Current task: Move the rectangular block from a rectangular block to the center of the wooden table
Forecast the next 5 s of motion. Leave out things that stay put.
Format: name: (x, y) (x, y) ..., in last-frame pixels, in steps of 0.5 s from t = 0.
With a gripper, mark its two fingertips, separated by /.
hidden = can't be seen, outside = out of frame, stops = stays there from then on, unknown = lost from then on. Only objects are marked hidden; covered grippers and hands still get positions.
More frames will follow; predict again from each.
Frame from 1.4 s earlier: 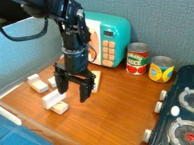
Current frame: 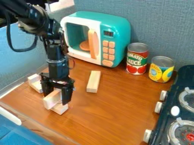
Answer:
rectangular wooden block: (54, 99) (54, 95) (64, 87) (87, 77) (102, 84) (99, 90) (98, 95) (98, 97) stops
black robot gripper: (47, 97)/(65, 104) (50, 94)/(61, 100) (61, 86)/(69, 91) (84, 76)/(92, 82) (98, 85)/(105, 90) (94, 91)/(102, 95) (93, 95)/(102, 100) (88, 91)/(102, 98) (81, 81)/(100, 90) (76, 82)/(96, 90) (73, 85)/(93, 92)

